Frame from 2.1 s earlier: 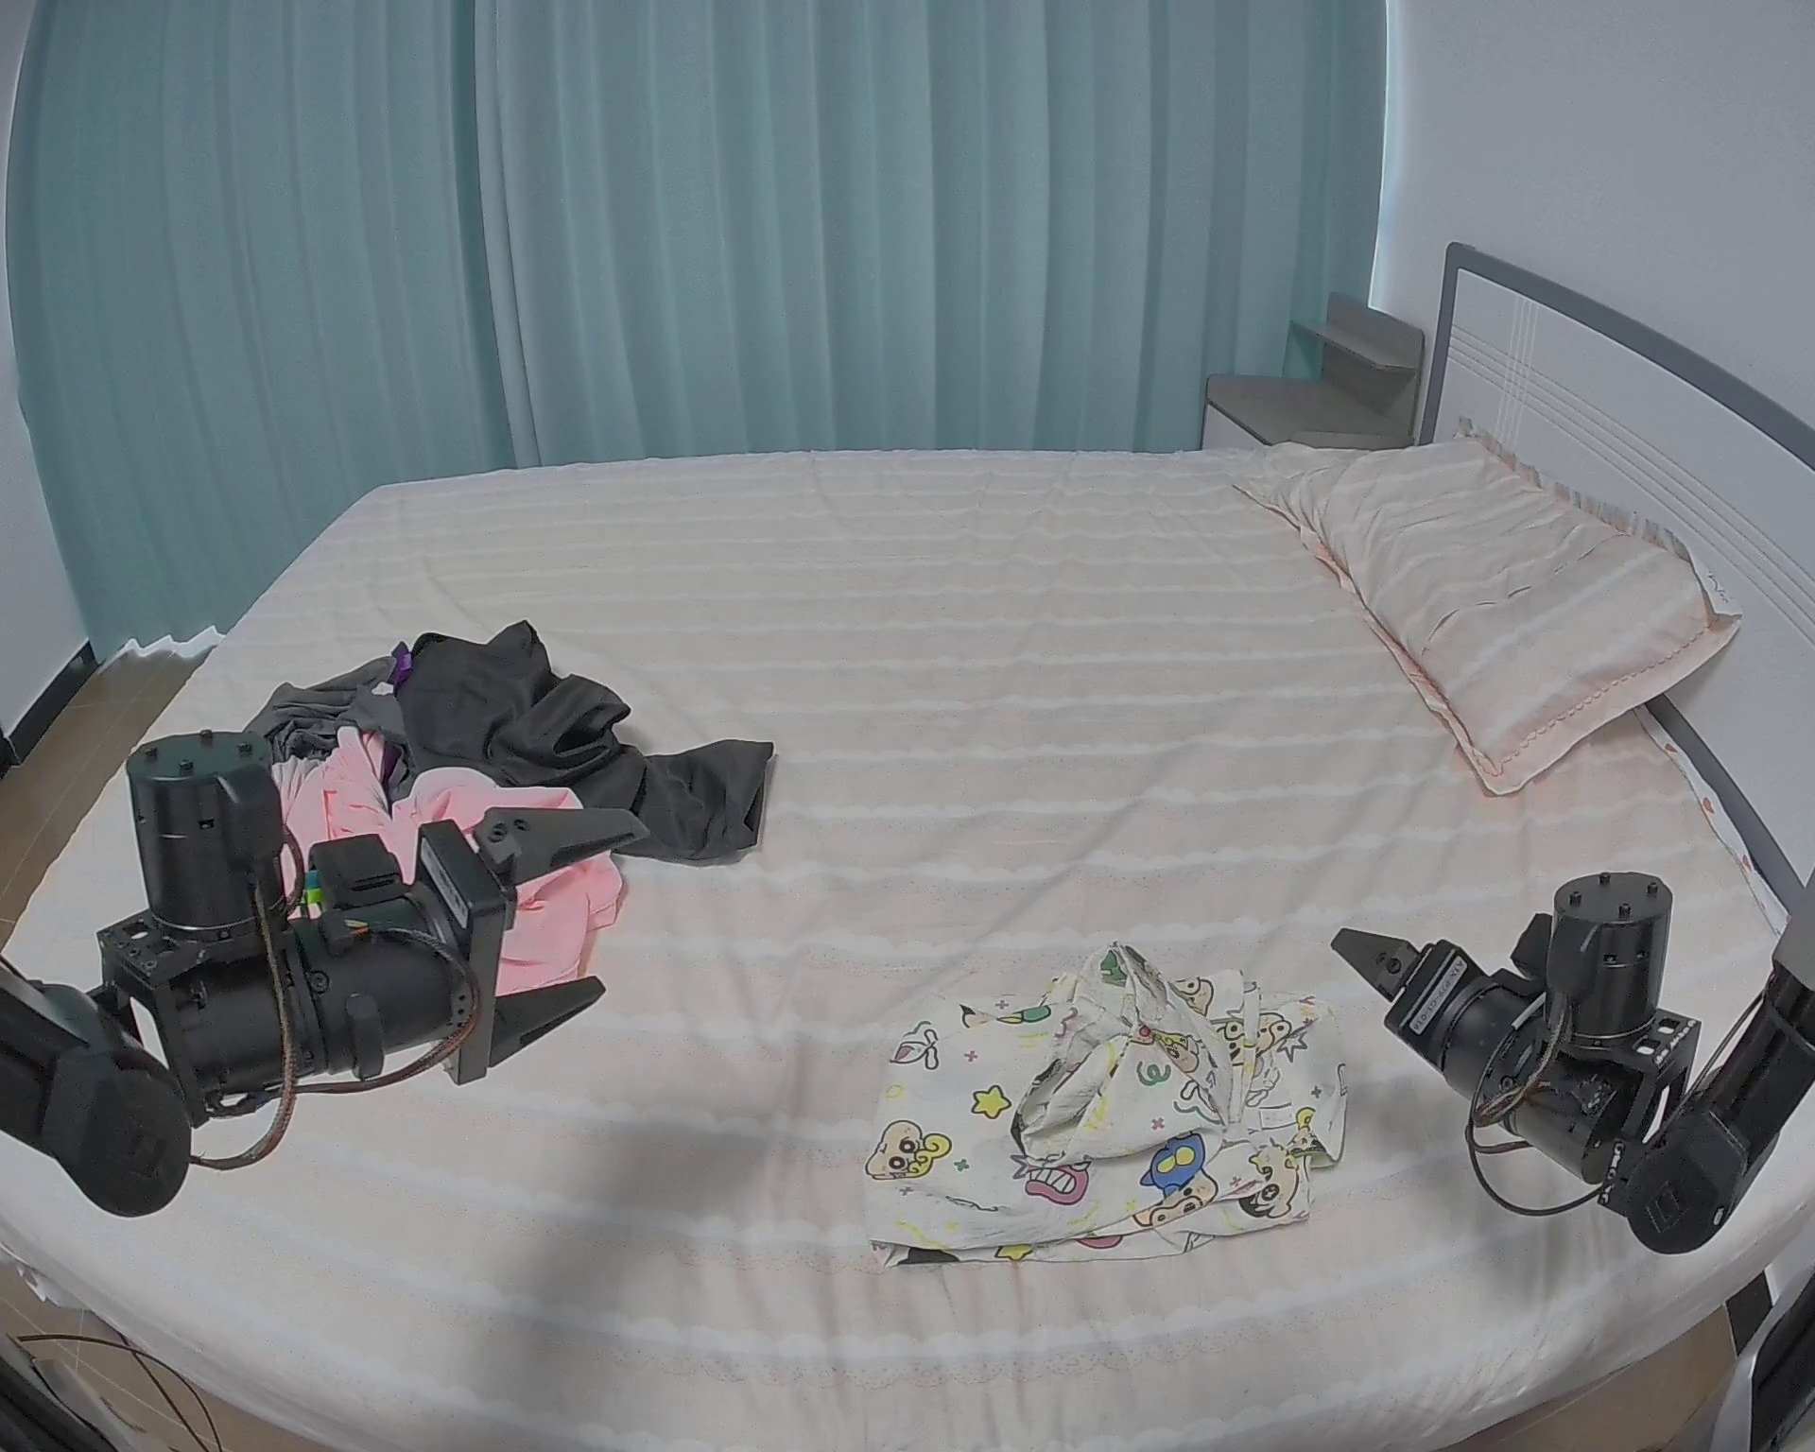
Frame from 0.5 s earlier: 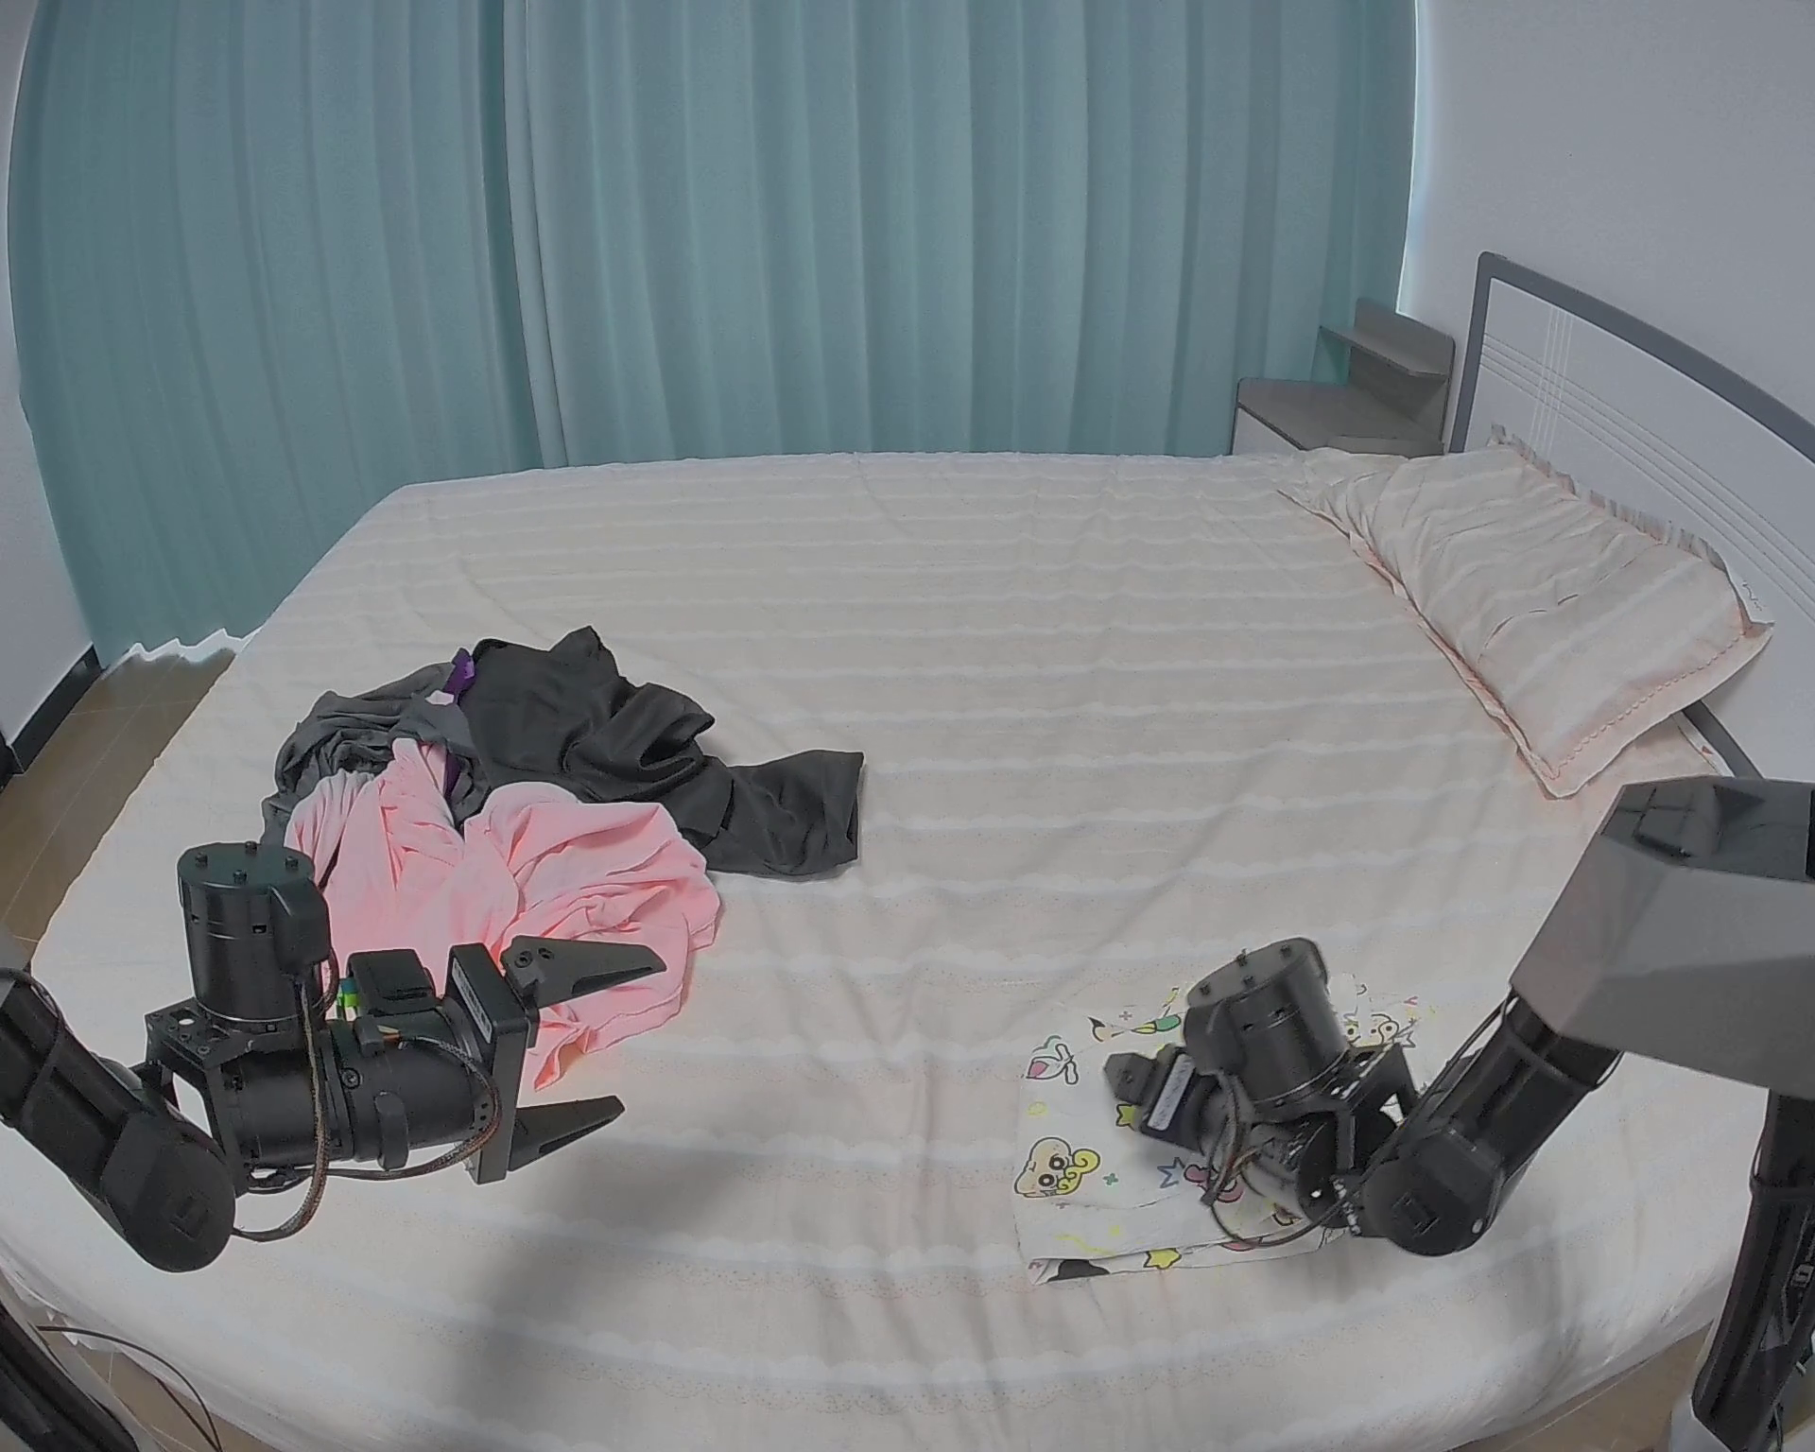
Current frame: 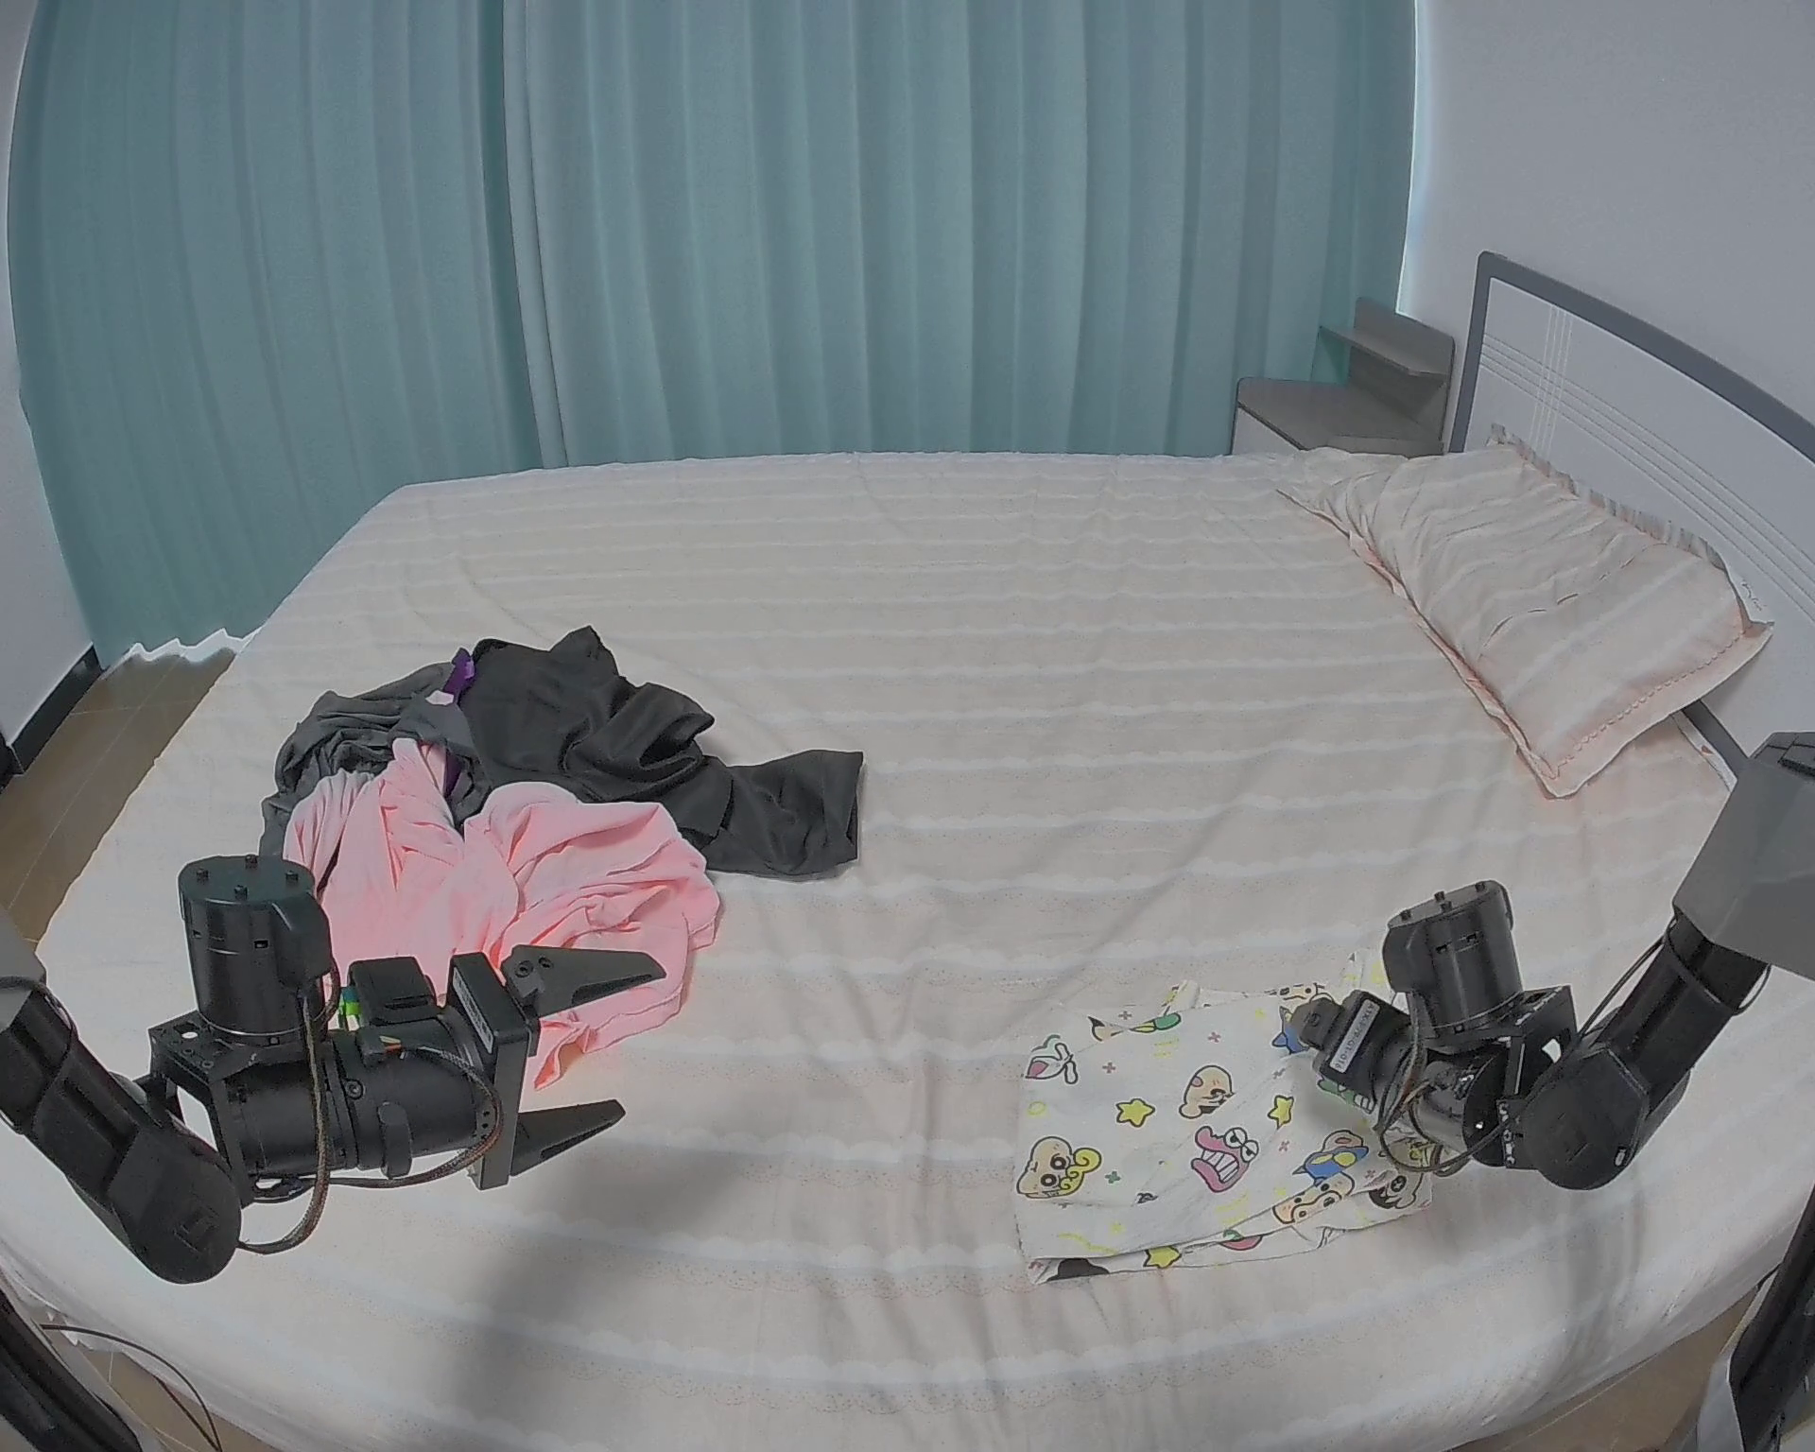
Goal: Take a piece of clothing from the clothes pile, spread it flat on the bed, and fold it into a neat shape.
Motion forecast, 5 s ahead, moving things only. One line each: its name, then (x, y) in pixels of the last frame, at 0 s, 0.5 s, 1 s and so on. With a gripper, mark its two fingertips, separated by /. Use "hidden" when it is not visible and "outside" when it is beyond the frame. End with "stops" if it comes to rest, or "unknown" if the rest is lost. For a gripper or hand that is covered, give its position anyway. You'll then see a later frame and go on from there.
robot's left gripper: (618, 1102)/(656, 970) (619, 1104)/(658, 973) (622, 1109)/(661, 978) (626, 1114)/(666, 984) (628, 1120)/(670, 991) (628, 1114)/(669, 986) (628, 1115)/(668, 987) (631, 1120)/(672, 992) (640, 1130)/(683, 1004) stops
robot's right gripper: (1302, 1017)/(1408, 1076) (1428, 991)/(1519, 1057) (1389, 1068)/(1477, 1127) (1384, 1078)/(1465, 1139) (1404, 1092)/(1424, 1108) (1457, 1117)/(1460, 1119) (1496, 1141)/(1499, 1143) (1467, 1065)/(1554, 1101) (1381, 960)/(1466, 1000) (1401, 991)/(1409, 994) (1447, 997)/(1450, 999)

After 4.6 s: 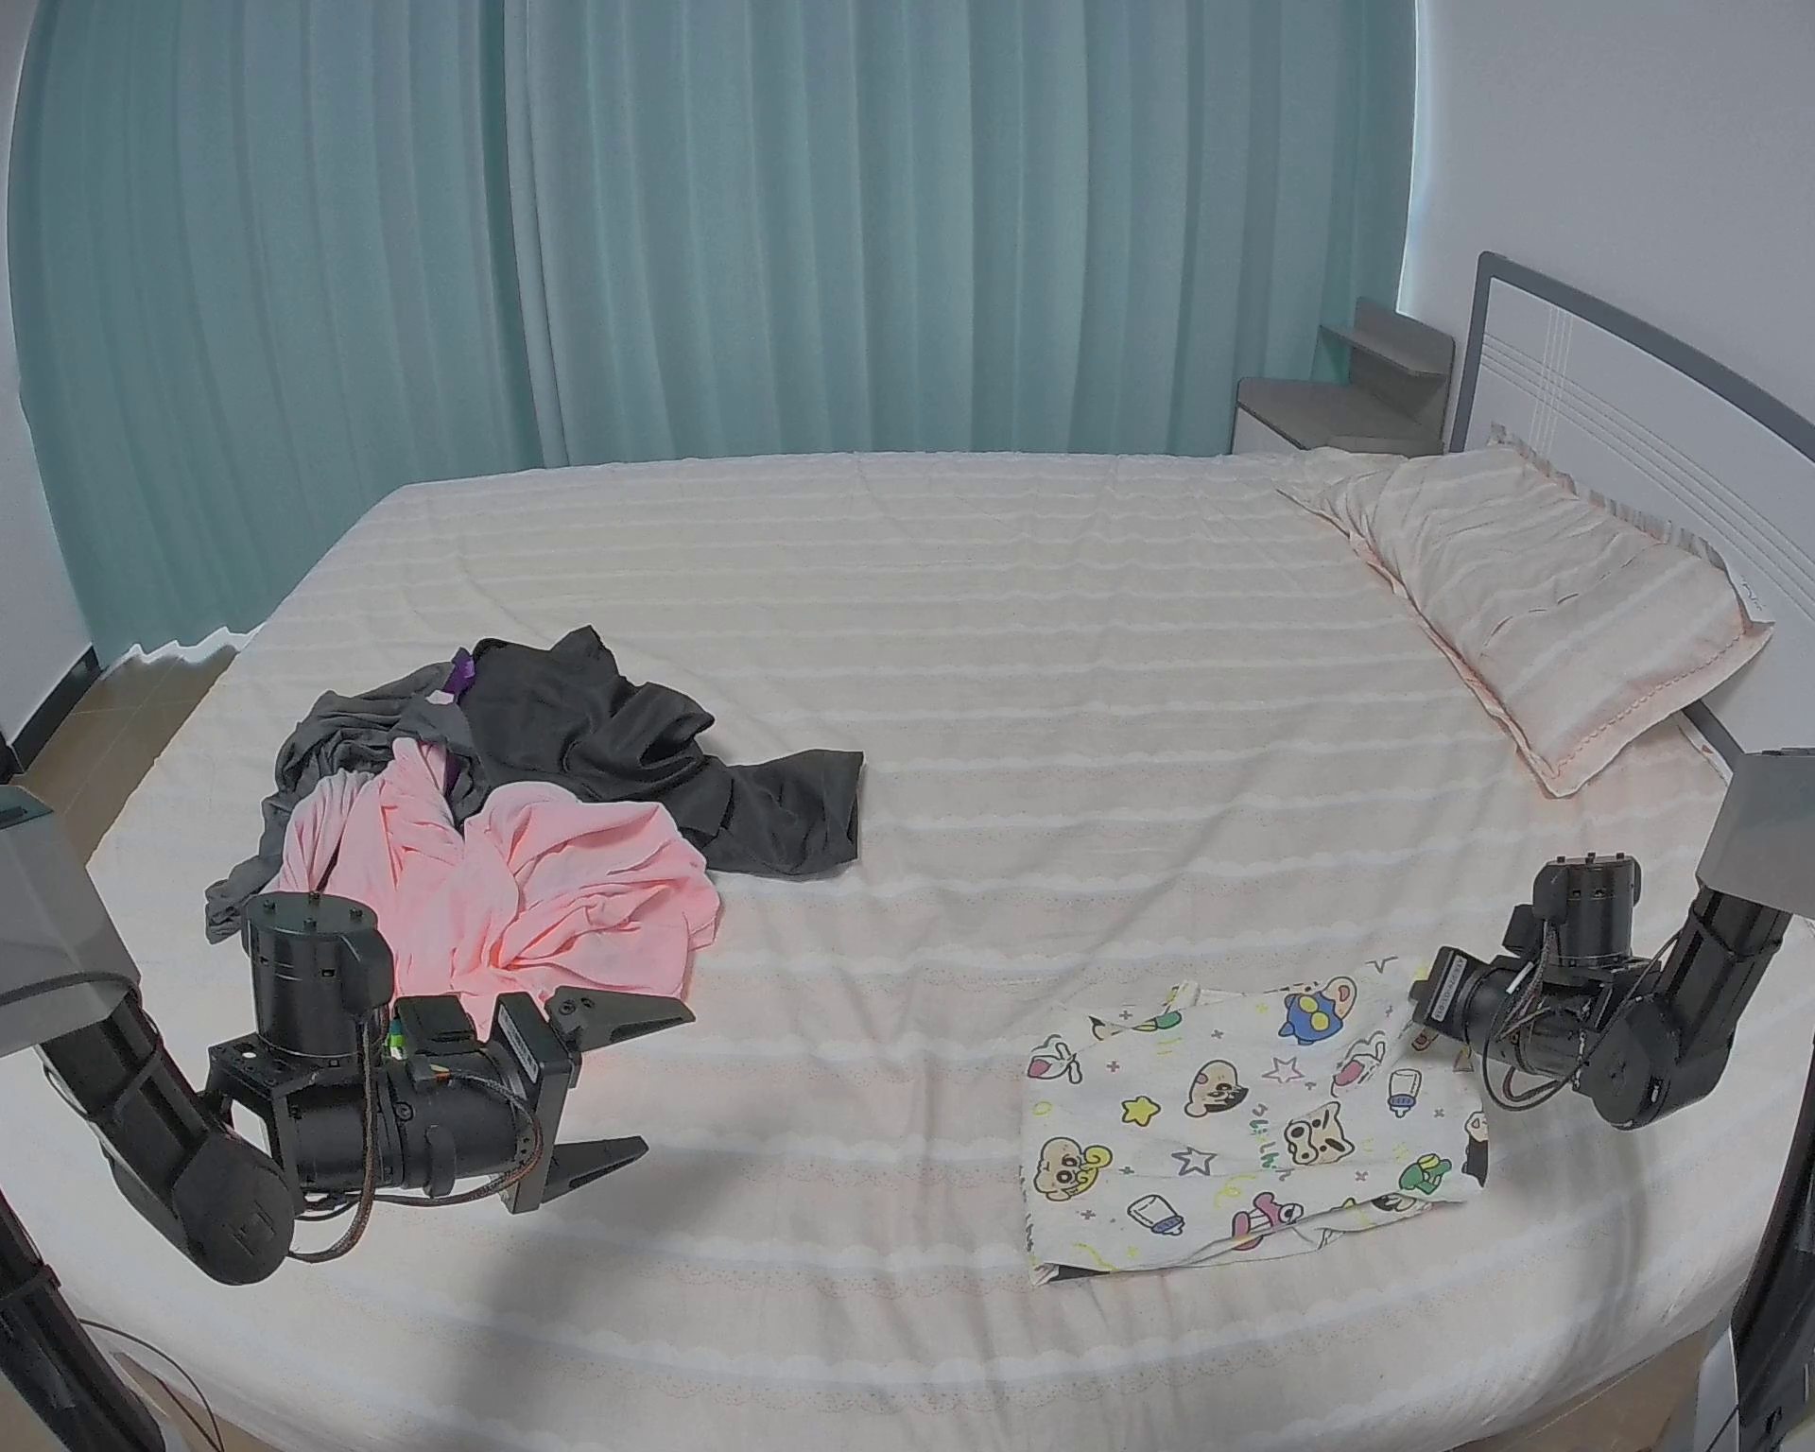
robot's right gripper: (1421, 989)/(1425, 991) (1451, 1004)/(1454, 1006) (1429, 923)/(1509, 978) (1374, 941)/(1443, 992) (1388, 935)/(1448, 987) (1389, 952)/(1425, 986) (1440, 967)/(1442, 969) (1463, 979)/(1465, 982) (1461, 921)/(1506, 978) (1445, 1068)/(1513, 1112) (1414, 1143)/(1489, 1170)

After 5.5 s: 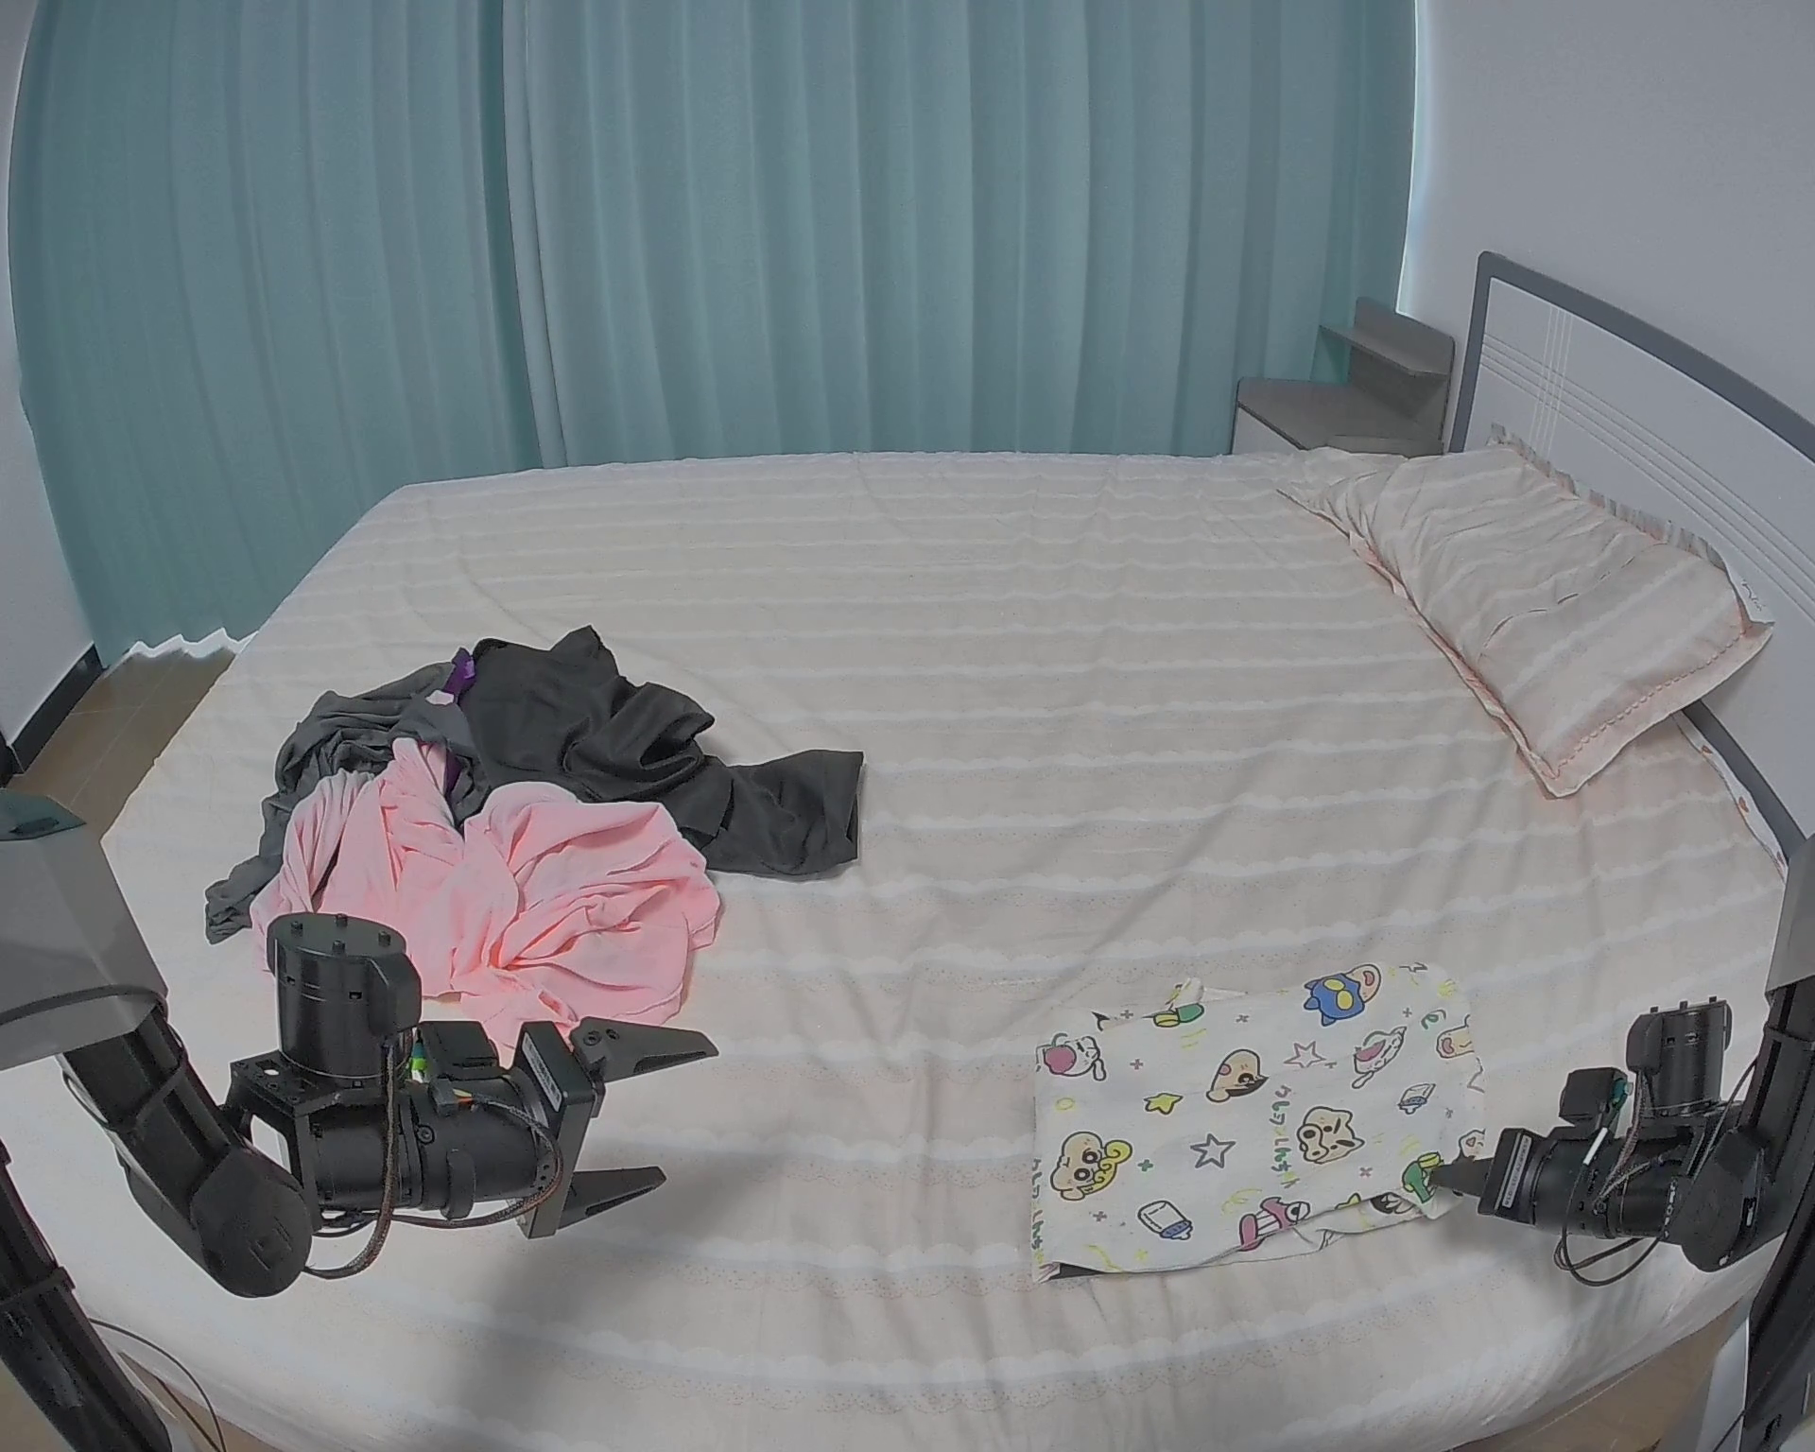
white cartoon-print garment: (1259, 1120) (1262, 1120) (1273, 1126) (1267, 1126) (1265, 1123) (1257, 1097) (1223, 1083) (1153, 1095) (1083, 1107) (1056, 1111) (1058, 1109)
robot's left gripper: (661, 1168)/(710, 1048) (661, 1169)/(710, 1049) (660, 1169)/(710, 1049) (662, 1169)/(712, 1049) (670, 1175)/(722, 1056) (677, 1179)/(730, 1061) (693, 1184)/(750, 1069) stops
robot's right gripper: (1436, 1174)/(1452, 1179) (1470, 1197)/(1474, 1197) (1522, 1199)/(1526, 1200) (1494, 1198)/(1563, 1203) (1467, 1132)/(1556, 1153) (1467, 1121)/(1557, 1141) (1471, 1103)/(1559, 1126) (1423, 996)/(1502, 1039) (1257, 958)/(1337, 994) (1197, 963)/(1271, 991) (1285, 962)/(1289, 964)

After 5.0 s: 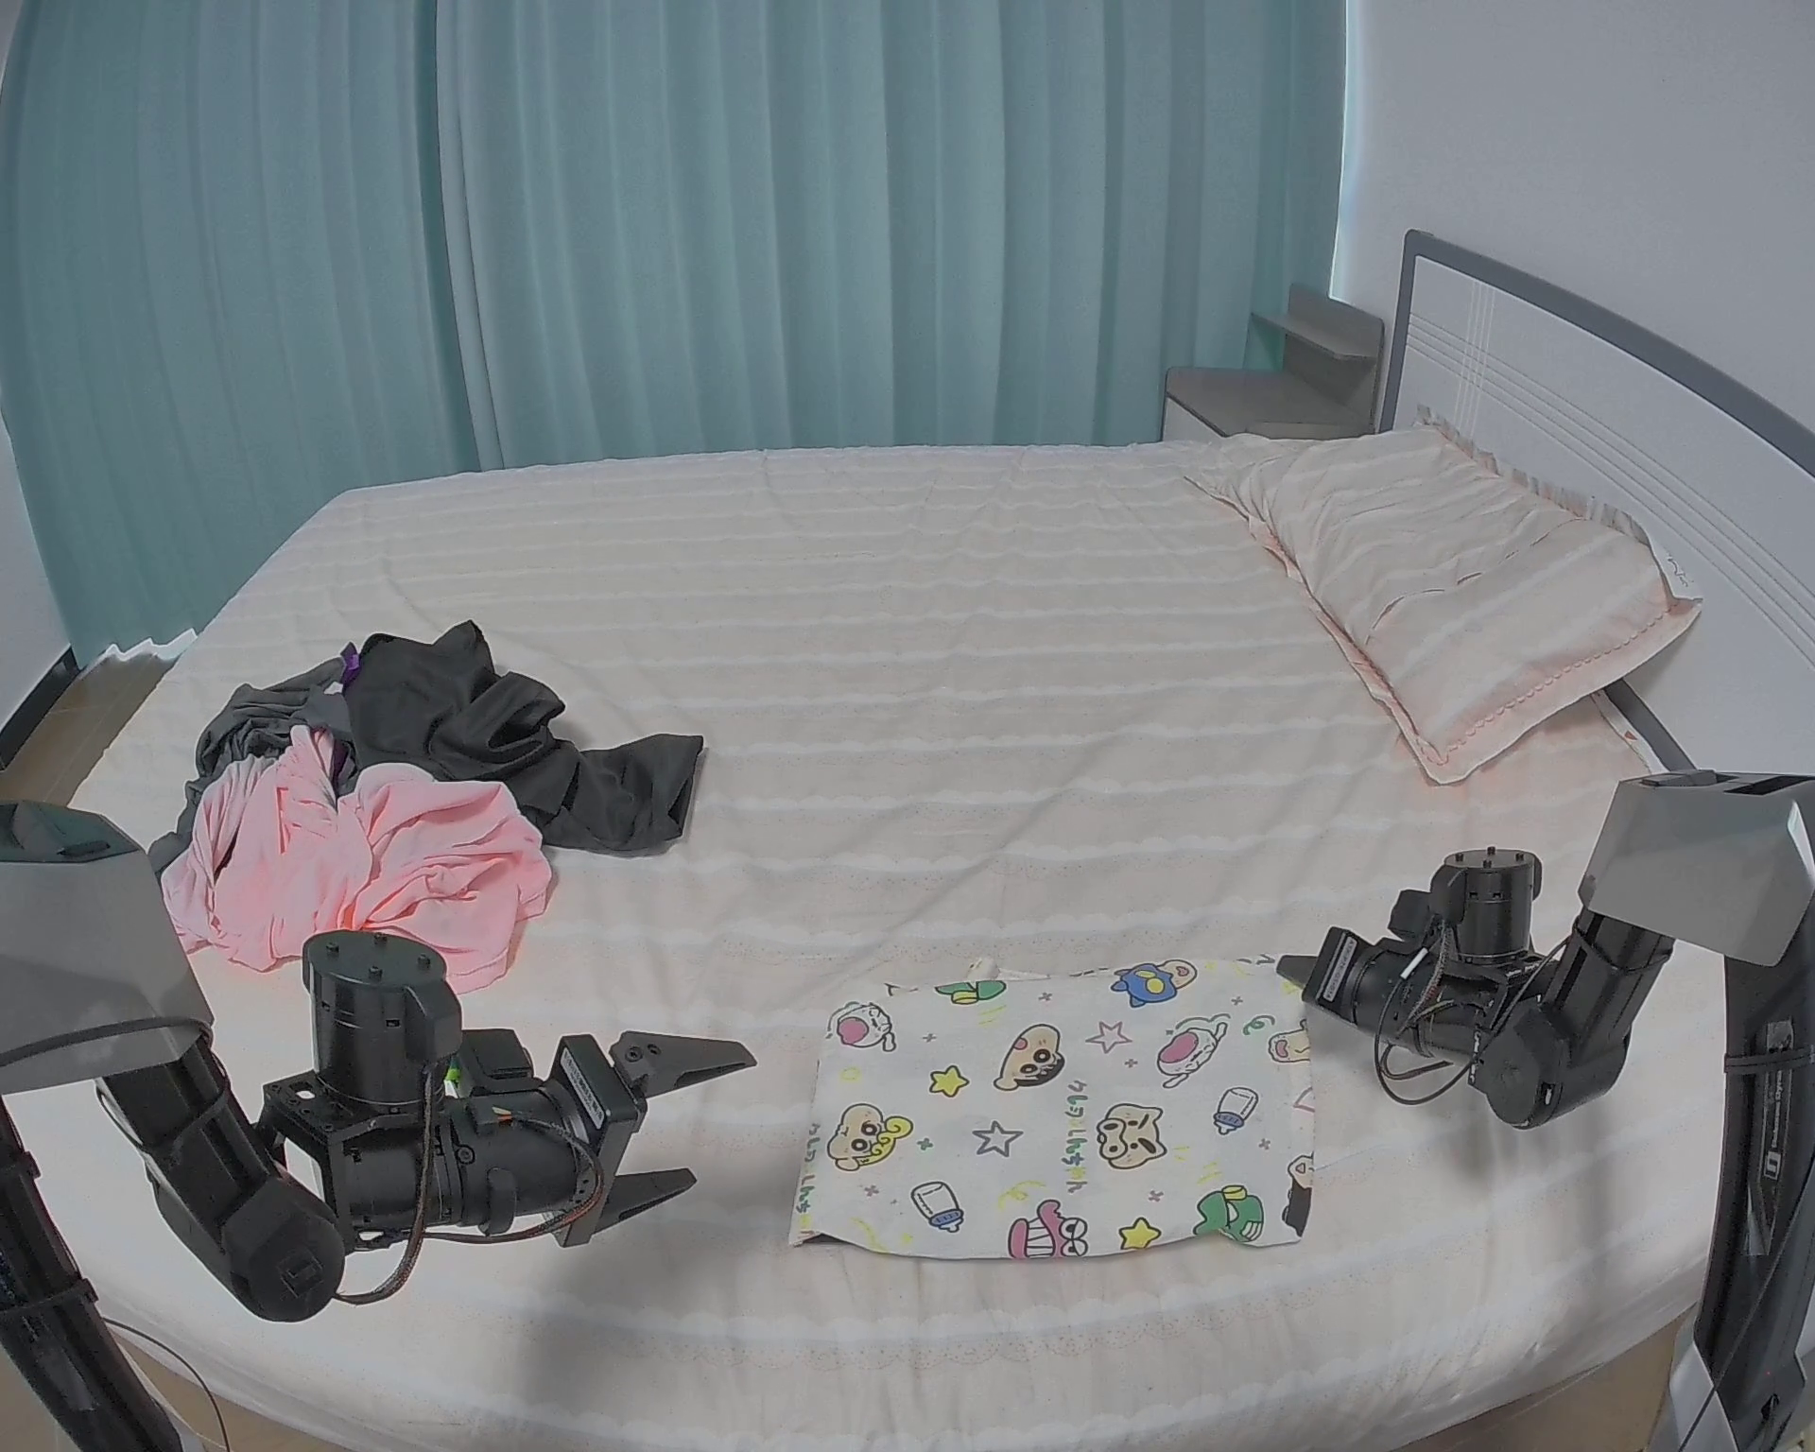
robot's left gripper: (691, 1171)/(747, 1057) (691, 1172)/(747, 1059) (712, 1108)/(782, 1011) (782, 1115)/(882, 1052) (798, 1109)/(902, 1057) (826, 1112)/(924, 1066) (875, 1122)/(881, 1119) (857, 1114)/(864, 1110) (842, 1094)/(848, 1090) (829, 1086)/(835, 1082) (814, 1093)/(820, 1089)
robot's right gripper: (1285, 962)/(1289, 964) (1285, 961)/(1314, 977) (1289, 1005)/(1371, 1047) (1234, 1051)/(1315, 1089) (1202, 1058)/(1281, 1097) (1173, 1071)/(1249, 1104) (1215, 1098)/(1221, 1101) (1213, 1094)/(1220, 1098) (1214, 1084)/(1221, 1087) stops

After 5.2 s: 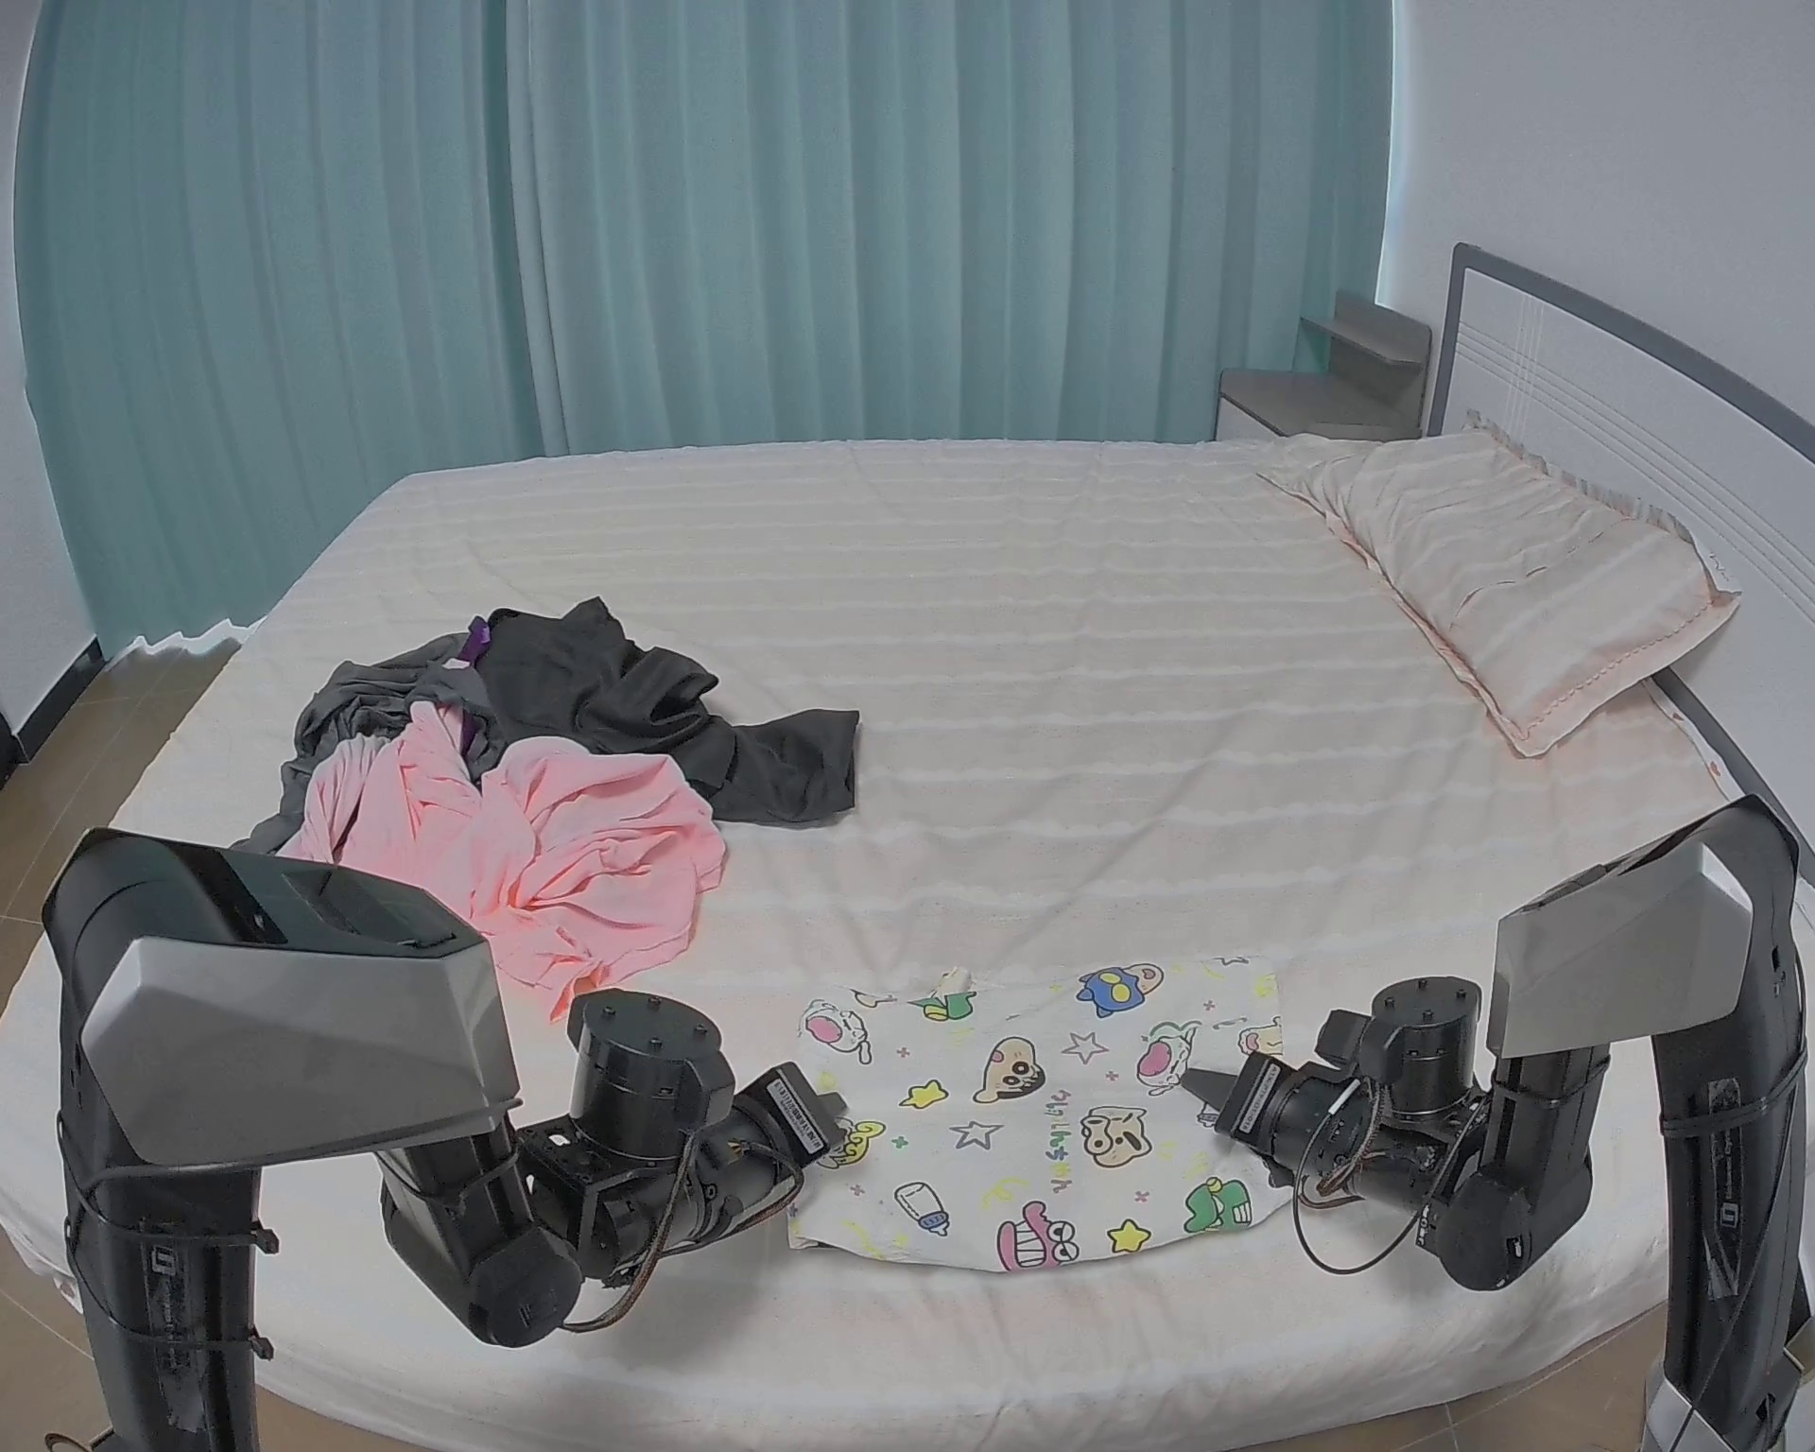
white cartoon-print garment: (1035, 1115) (1035, 1120) (1039, 1132) (1044, 1146) stops
robot's left gripper: (809, 1101)/(816, 1096) (805, 1112)/(811, 1108) (804, 1125)/(810, 1121) (747, 1141)/(836, 1062) (723, 1116)/(795, 1025) stops
robot's right gripper: (1209, 1073)/(1216, 1077) (1213, 1069)/(1219, 1073) (1220, 1077)/(1227, 1081) (1228, 1066)/(1313, 1103) (1237, 1185)/(1324, 1195) (1298, 1221)/(1302, 1221) (1302, 1225)/(1340, 1221) (1275, 1047)/(1359, 1062) (1197, 955)/(1271, 1004) (1247, 973)/(1250, 975) (1247, 961)/(1275, 980)

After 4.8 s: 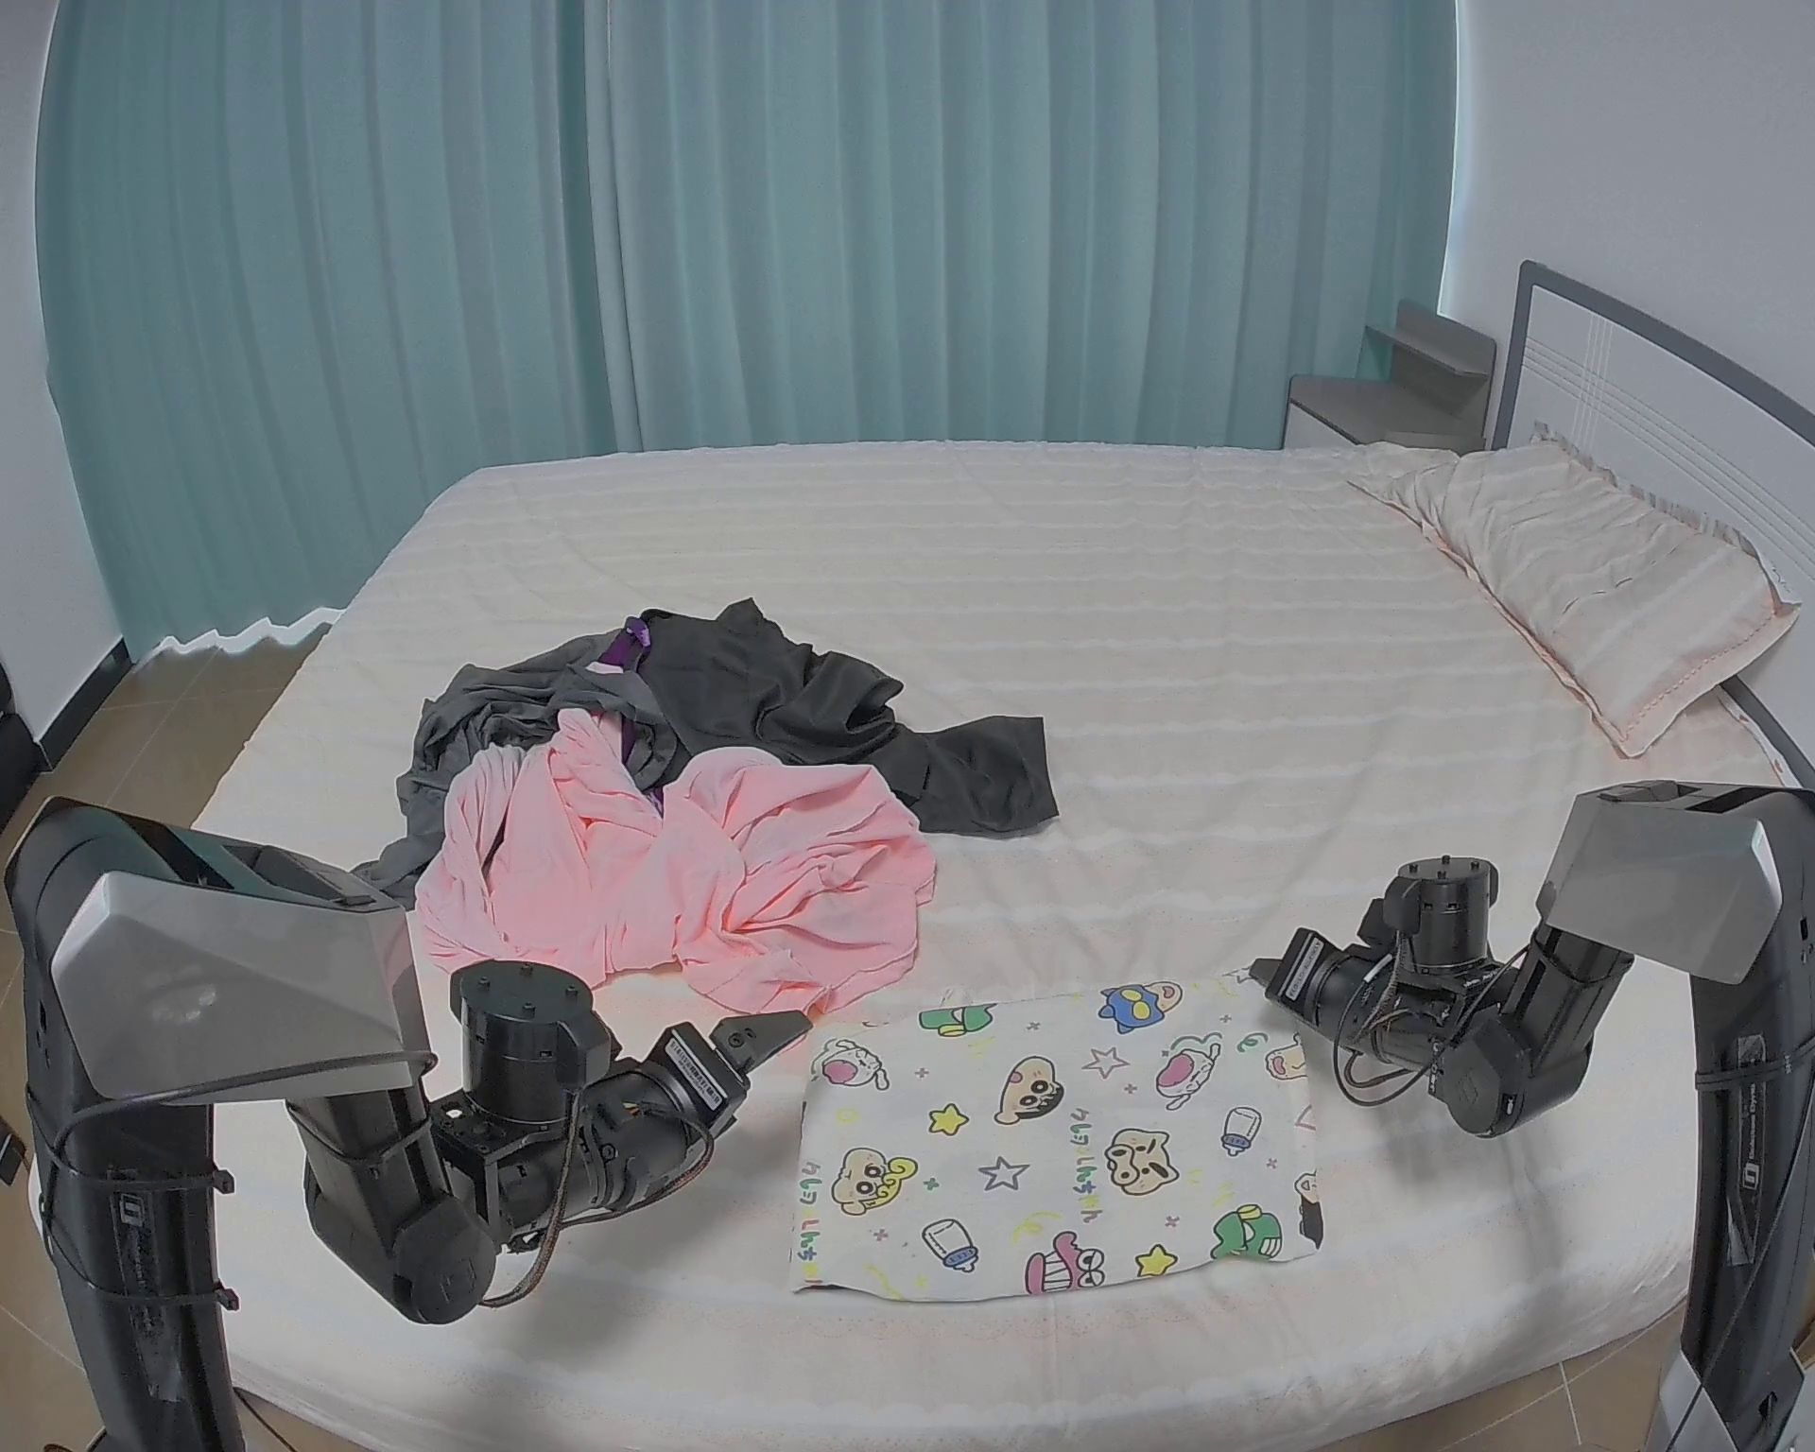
robot's left gripper: (729, 1111)/(802, 1022) (703, 1079)/(774, 986) (545, 895)/(611, 795) (267, 832)/(333, 737) (68, 994)/(129, 973) outside/(45, 1109) outside/(90, 1180) (18, 1179)/(138, 1219) (57, 1184)/(188, 1255) (84, 1198)/(218, 1282) (86, 1200)/(216, 1280)
robot's right gripper: (1258, 967)/(1261, 969) (1271, 895)/(1348, 955) (1464, 769)/(1535, 842) (1633, 807)/(1695, 863) (1670, 1075)/(1739, 1066) (1682, 1250)/(1785, 1176) (1734, 1215)/outside (1699, 1248)/(1797, 1180) (1686, 1262)/(1784, 1185) (1738, 1213)/outside (1681, 1261)/(1784, 1170)

